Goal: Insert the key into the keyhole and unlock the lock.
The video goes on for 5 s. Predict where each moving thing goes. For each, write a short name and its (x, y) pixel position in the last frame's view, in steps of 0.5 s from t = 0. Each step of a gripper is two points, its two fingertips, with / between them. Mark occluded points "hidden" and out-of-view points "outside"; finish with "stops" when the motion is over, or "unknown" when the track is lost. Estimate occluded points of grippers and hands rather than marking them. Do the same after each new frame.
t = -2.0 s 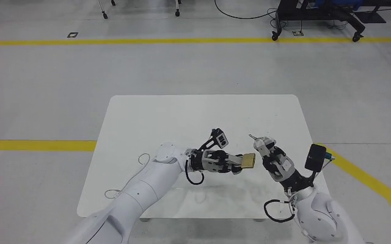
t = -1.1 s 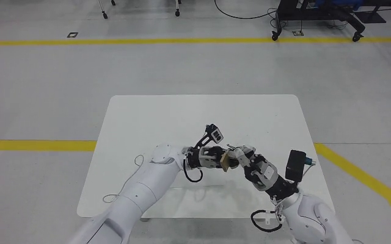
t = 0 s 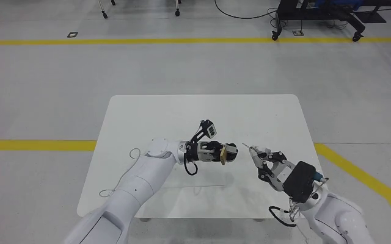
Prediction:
brass padlock: (224, 154) (224, 154) (224, 154) (226, 154) (226, 154) (235, 153) (245, 151) (253, 148) stops
small silver key: (247, 146) (232, 161) (237, 163) (245, 158) (258, 150) (269, 147) (279, 147) (283, 148) (273, 155) (261, 166) (257, 167)
robot's left gripper: (238, 151)/(238, 150) (238, 151)/(238, 150) (238, 151)/(238, 150) (239, 151)/(239, 151) (238, 151)/(238, 151) (239, 150)/(239, 150) (254, 149)/(255, 148) (257, 144)/(257, 144) stops
robot's right gripper: (249, 149)/(249, 149) (227, 167)/(227, 166) (235, 167)/(235, 167) (246, 160)/(246, 160) (262, 152)/(261, 151) (262, 152)/(261, 151) (284, 149)/(283, 149) (284, 151)/(284, 150) (276, 155)/(276, 155) (261, 175)/(261, 175) (257, 166)/(257, 166)

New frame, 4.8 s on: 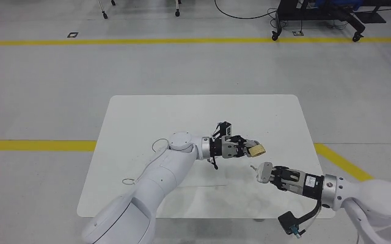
small silver key: (255, 169) (260, 163) (264, 159) (265, 159) (264, 159) (263, 159) (266, 157) (271, 155) (269, 155) (265, 156) (265, 157)
robot's left gripper: (259, 146)/(259, 145) (259, 146)/(259, 146) (258, 146)/(258, 146) (258, 146)/(258, 146) (259, 147)/(259, 147) (258, 149)/(258, 149) (257, 145)/(257, 145) (252, 136)/(252, 135) (257, 141)/(257, 140) (259, 145)/(259, 144) (259, 147)/(259, 147)
robot's right gripper: (256, 172)/(256, 172) (260, 164)/(260, 163) (264, 162)/(264, 162) (265, 161)/(265, 161) (264, 161)/(264, 161) (263, 161)/(263, 161) (263, 161)/(263, 161) (270, 155)/(270, 155) (271, 157)/(271, 157) (264, 158)/(264, 157) (266, 158)/(266, 158)

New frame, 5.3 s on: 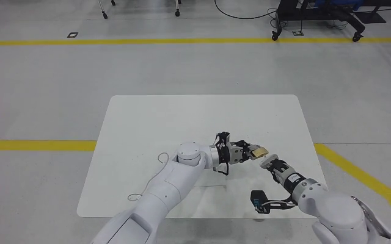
brass padlock: (258, 151) (258, 151) (259, 152) (258, 151) (255, 153) (257, 157) (257, 159) stops
small silver key: (265, 158) (266, 158) (265, 158) (268, 158) (262, 167) (259, 172) (260, 171) (262, 171) stops
robot's left gripper: (261, 149)/(261, 149) (260, 149)/(260, 148) (262, 151)/(262, 151) (258, 146)/(258, 146) (255, 151)/(256, 151) (259, 156)/(259, 155) (258, 157)/(258, 157) (258, 158)/(258, 158) (258, 160)/(258, 160) stops
robot's right gripper: (265, 160)/(265, 160) (265, 160)/(265, 159) (263, 161)/(263, 161) (265, 161)/(265, 161) (263, 166)/(263, 166) (258, 177)/(258, 176) (257, 175)/(257, 175) (261, 173)/(261, 173) stops

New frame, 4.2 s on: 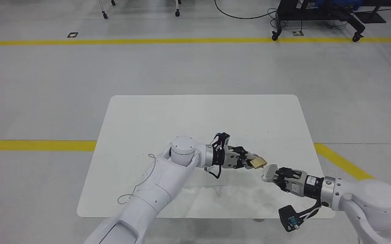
brass padlock: (257, 161) (257, 161) (257, 162) (257, 162) (256, 154) (256, 149) (257, 154) (254, 152) (235, 141) (229, 136) (233, 137)
small silver key: (264, 170) (263, 169) (263, 169) (262, 168) (262, 162) (263, 159) (263, 163) (260, 162) (243, 149) (238, 143) (241, 145)
robot's left gripper: (258, 159)/(258, 159) (258, 160)/(258, 160) (259, 162)/(259, 162) (259, 160)/(259, 160) (253, 140)/(253, 140) (257, 143)/(257, 143) (259, 148)/(259, 148) (254, 145)/(255, 145) (236, 131)/(236, 131) (230, 129)/(230, 129) (235, 131)/(235, 131)
robot's right gripper: (262, 173)/(262, 173) (261, 173)/(261, 172) (262, 171)/(262, 171) (264, 175)/(261, 164) (264, 174)/(263, 168) (260, 174)/(260, 174) (258, 170)/(258, 170) (259, 175)/(257, 162) (264, 183)/(266, 145) (246, 162)/(252, 147) (243, 155)/(248, 142)

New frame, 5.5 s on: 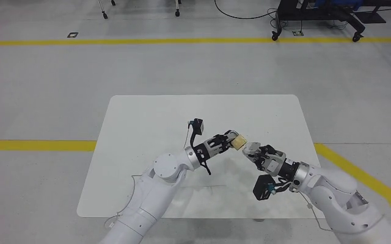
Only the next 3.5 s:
brass padlock: (236, 140) (238, 142) (239, 145) (237, 148) (235, 154) (226, 163) (199, 170) (179, 169)
small silver key: (244, 148) (246, 149) (247, 151) (247, 150) (244, 154) (235, 163) (205, 170) (183, 167)
robot's left gripper: (238, 134)/(238, 134) (240, 137)/(240, 137) (239, 141)/(239, 141) (234, 143)/(234, 143) (235, 158)/(236, 158) (227, 162)/(227, 162) (194, 174)/(194, 174) (167, 172)/(187, 163)
robot's right gripper: (242, 150)/(244, 146) (244, 149)/(244, 149) (246, 150)/(246, 150) (249, 151)/(249, 150) (243, 155)/(247, 141) (246, 155)/(253, 134) (248, 166)/(263, 125) (248, 166)/(263, 125)

